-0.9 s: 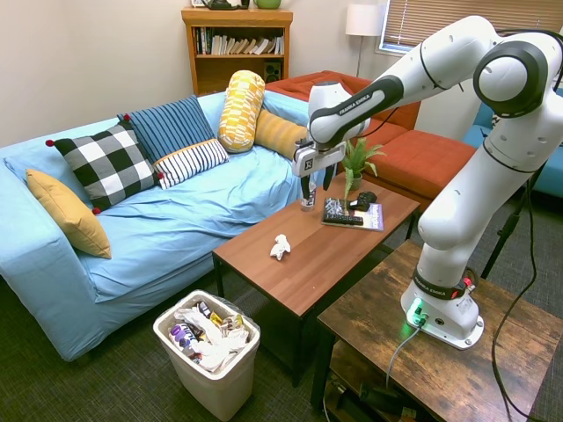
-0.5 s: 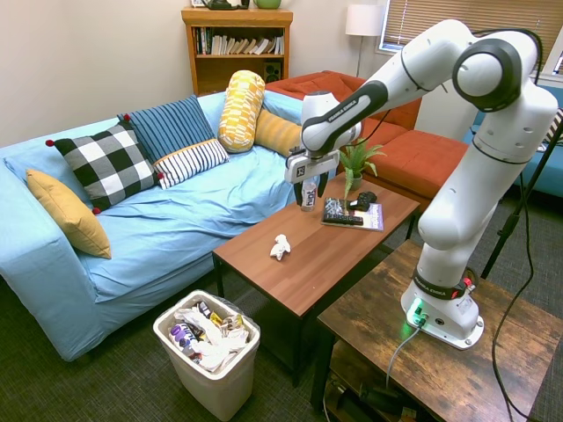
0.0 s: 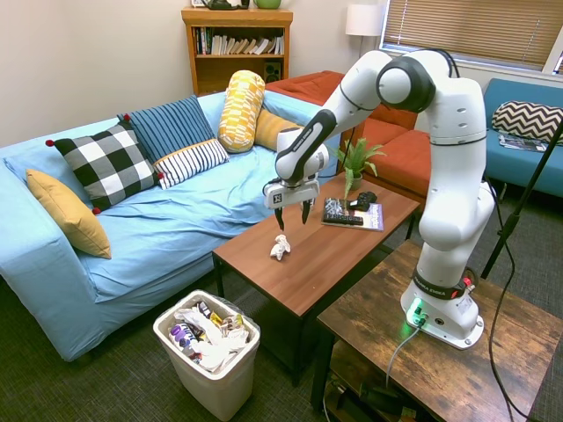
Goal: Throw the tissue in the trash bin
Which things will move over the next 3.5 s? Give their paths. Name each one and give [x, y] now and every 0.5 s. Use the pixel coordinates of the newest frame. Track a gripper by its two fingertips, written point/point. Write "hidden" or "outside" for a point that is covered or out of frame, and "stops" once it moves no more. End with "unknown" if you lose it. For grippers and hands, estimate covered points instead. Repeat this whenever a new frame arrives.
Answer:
crumpled white tissue: [280, 247] [280, 247] [280, 247] [281, 248] [280, 246] [251, 244] [226, 270] [216, 299]
robot gripper with black fingers: [282, 230]/[304, 223] [276, 244]/[297, 239] [272, 250]/[293, 244] [273, 251]/[289, 247] [275, 250]/[284, 247] [249, 249]/[253, 246] [225, 276]/[228, 271] [216, 303]/[218, 299]

